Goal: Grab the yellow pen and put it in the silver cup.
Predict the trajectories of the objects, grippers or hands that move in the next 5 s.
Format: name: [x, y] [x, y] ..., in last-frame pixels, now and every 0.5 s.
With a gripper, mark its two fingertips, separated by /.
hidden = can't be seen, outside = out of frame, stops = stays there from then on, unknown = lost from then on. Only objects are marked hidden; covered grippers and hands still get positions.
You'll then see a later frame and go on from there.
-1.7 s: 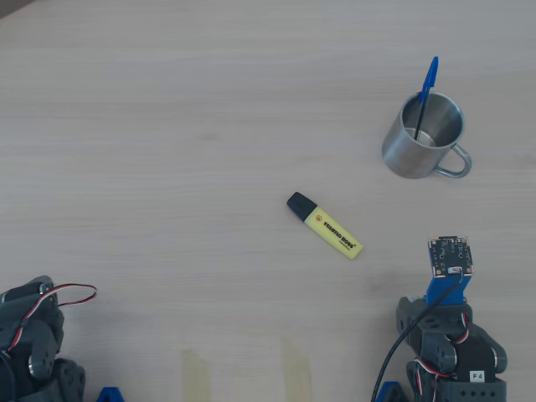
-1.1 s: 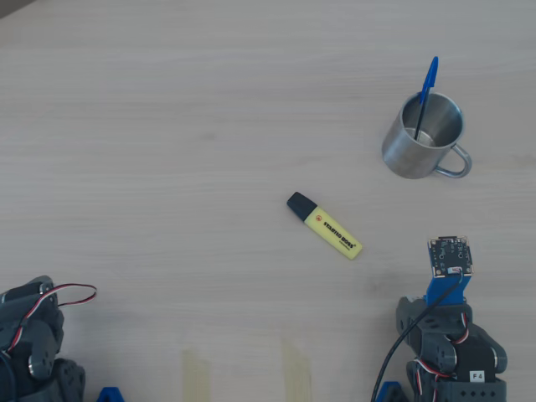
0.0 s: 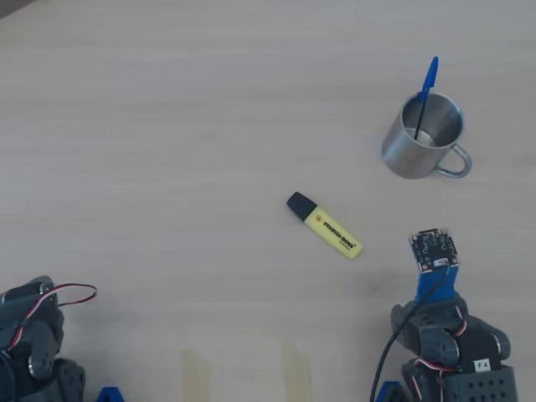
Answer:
gripper: [399, 292]/[423, 308] [394, 291]/[426, 307] [381, 266]/[416, 276] [355, 241]/[390, 247] [323, 218]/[358, 221] [312, 226]/[347, 227] [306, 228]/[339, 228] [313, 241]/[345, 242] [315, 241]/[348, 243] [315, 241]/[344, 242] [319, 238]/[333, 239]

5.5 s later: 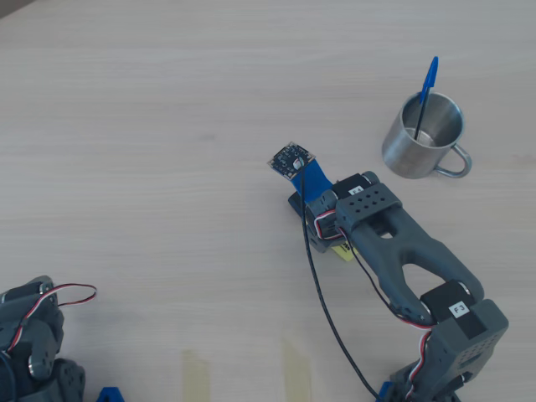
yellow highlighter with black cap: [324, 226] [324, 227] [327, 235] [330, 230] [327, 214] [329, 182] [338, 154] [361, 138] [402, 134] [442, 130] [471, 129]
gripper: [319, 238]/[333, 239] [319, 238]/[332, 239] [323, 242]/[336, 242] [324, 236]/[337, 237] [321, 216]/[334, 217] [321, 190]/[334, 190] [329, 160]/[342, 161] [346, 135]/[357, 135] [392, 131]/[400, 133] [428, 126]/[435, 129] [463, 123]/[469, 128]

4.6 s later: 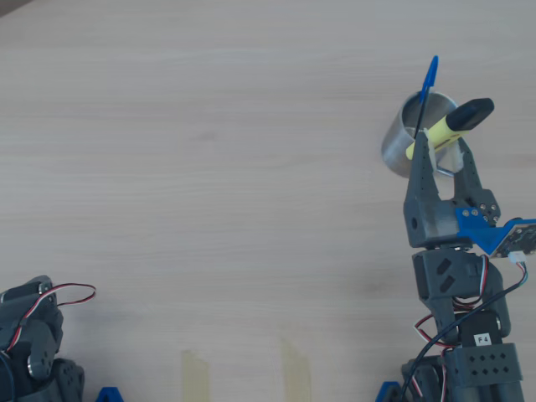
yellow highlighter with black cap: [450, 129] [477, 129] [463, 106] [488, 95] [499, 87] [489, 87] [470, 85] [454, 90] [444, 101] [441, 112] [440, 118]
gripper: [439, 124]/[445, 128] [460, 124]/[466, 128] [451, 101]/[457, 107] [476, 84]/[481, 93] [492, 81]/[497, 90] [478, 88]/[483, 97] [455, 74]/[461, 82] [442, 80]/[448, 88] [431, 106]/[437, 113] [430, 114]/[436, 122] [429, 117]/[435, 124]

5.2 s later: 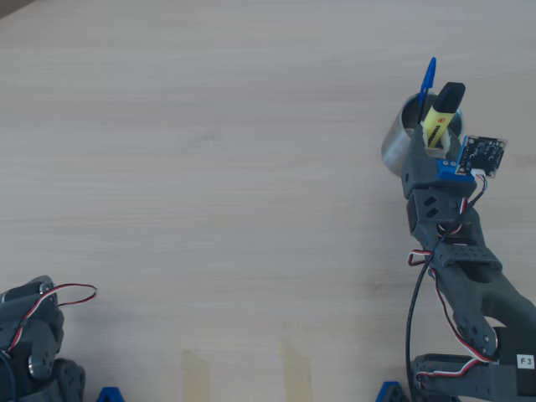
yellow highlighter with black cap: [440, 118] [432, 123] stops
gripper: [429, 117]/[435, 124] [427, 116]/[438, 128] [430, 117]/[453, 144] [426, 112]/[450, 140] [417, 109]/[440, 135] [424, 118]/[446, 146] [429, 142]/[451, 169] [435, 174]/[455, 199] [432, 185]/[452, 208] [433, 199]/[453, 224] [424, 215]/[446, 241]

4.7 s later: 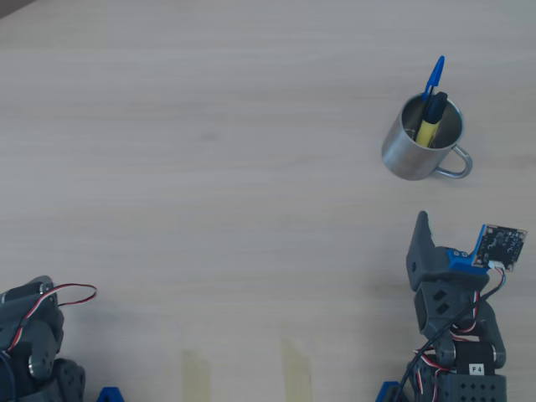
gripper: [432, 203]/[453, 229] [421, 223]/[443, 251] [413, 252]/[438, 282] [410, 277]/[436, 309] [409, 286]/[438, 318] [408, 286]/[432, 310] [408, 285]/[421, 299] [409, 286]/[409, 287] stops

